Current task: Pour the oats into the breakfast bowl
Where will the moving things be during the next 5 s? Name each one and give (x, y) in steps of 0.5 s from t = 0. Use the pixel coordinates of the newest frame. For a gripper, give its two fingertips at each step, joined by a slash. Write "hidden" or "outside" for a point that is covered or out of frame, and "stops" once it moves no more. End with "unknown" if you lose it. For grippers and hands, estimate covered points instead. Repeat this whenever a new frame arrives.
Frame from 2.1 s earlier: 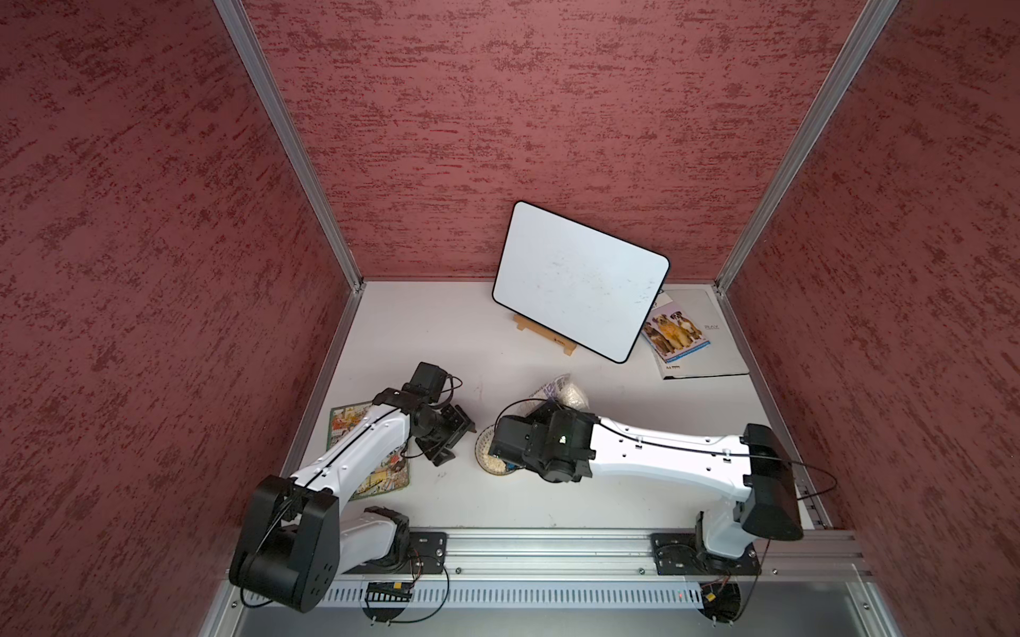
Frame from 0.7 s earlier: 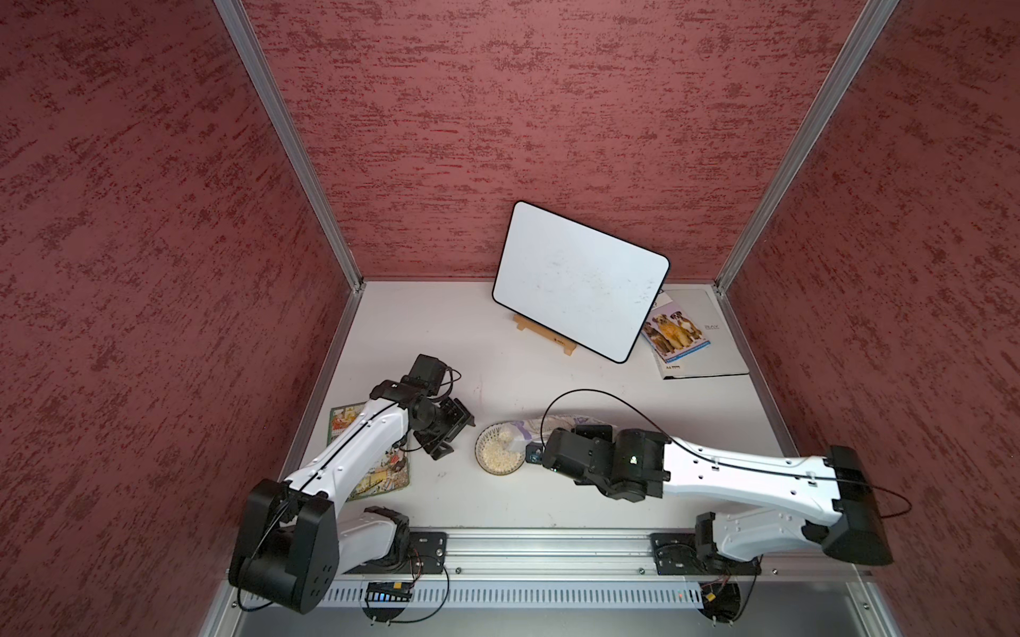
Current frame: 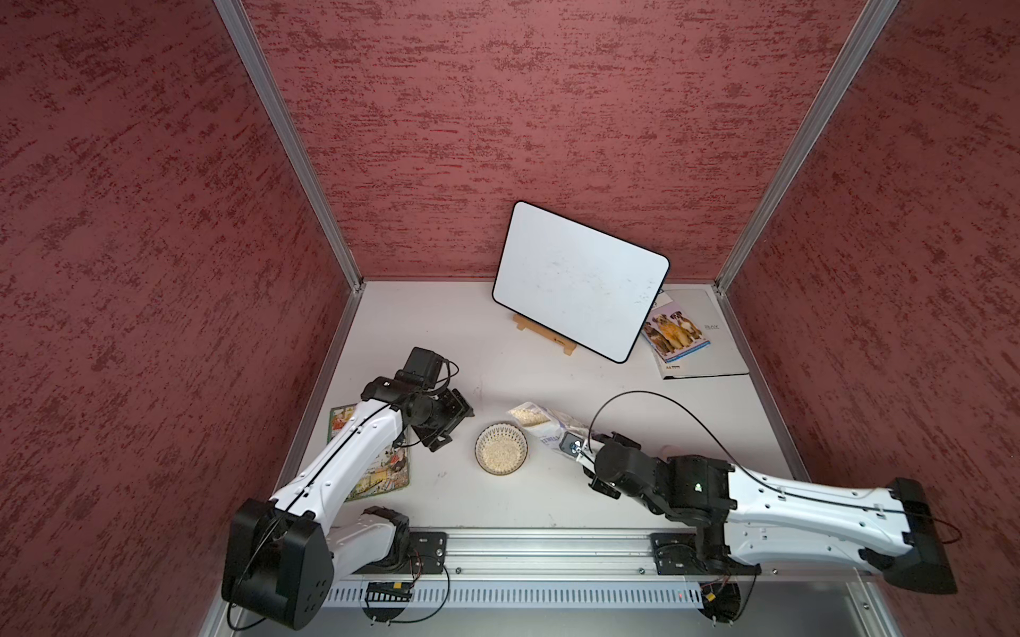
white and purple oats bag: (551, 428) (582, 409) (587, 398) (589, 386) (579, 374) (571, 372) (565, 377) (562, 384) stops
robot's left gripper: (452, 438)/(473, 415) (455, 427)/(476, 404) (465, 415)/(485, 393) (467, 415)/(487, 394) (466, 416)/(486, 395) (465, 416)/(485, 395) (463, 417)/(484, 396) (460, 418)/(481, 396) (459, 390)/(484, 374) stops
robot's right gripper: (581, 454)/(588, 440) (591, 438)/(603, 428) (590, 424)/(603, 418) (586, 412)/(599, 409) (570, 395)/(581, 394) (563, 397)/(577, 395) (554, 417)/(578, 409) (570, 423)/(607, 411) (584, 383)/(616, 368) (583, 385)/(597, 376) (575, 387)/(583, 382)

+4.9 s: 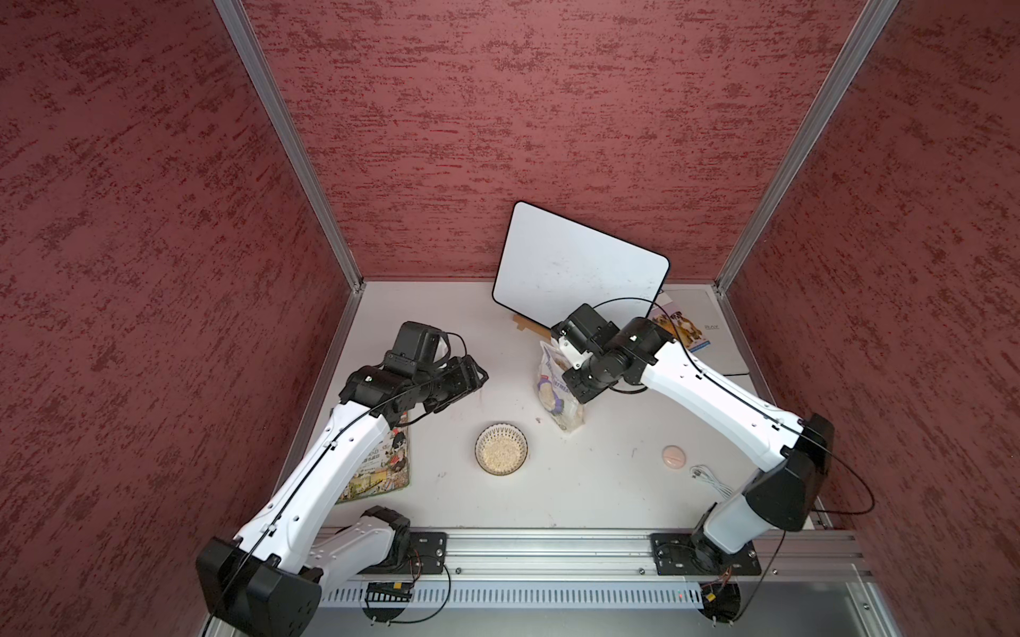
robot's right gripper: (574, 388)/(584, 381) (577, 384)/(577, 384) (568, 381)/(579, 373) (568, 377)/(569, 376) (559, 371)/(563, 368) (554, 369)/(563, 363) (553, 362)/(554, 361) (547, 356)/(555, 351) (547, 353)/(548, 352) stops

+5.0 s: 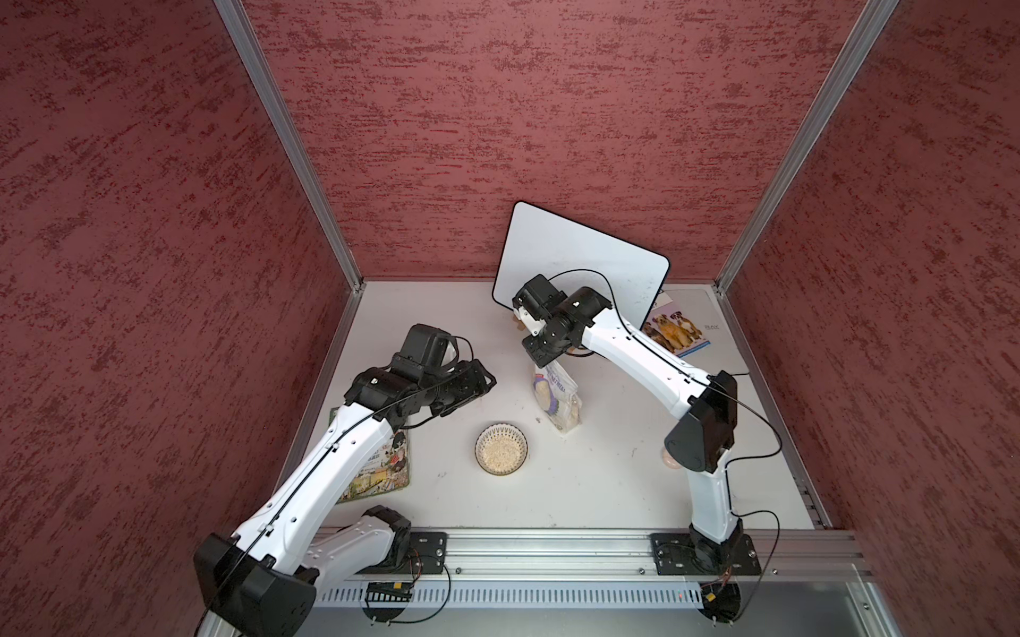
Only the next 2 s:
robot's left gripper: (469, 395)/(495, 381) (457, 390)/(494, 373) (414, 380)/(456, 372) (373, 373)/(411, 359) (394, 360)/(430, 355)
robot's right gripper: (543, 349)/(544, 348) (537, 352)/(572, 332) (618, 371)/(663, 365) (680, 367)/(724, 376) (659, 363)/(697, 369)

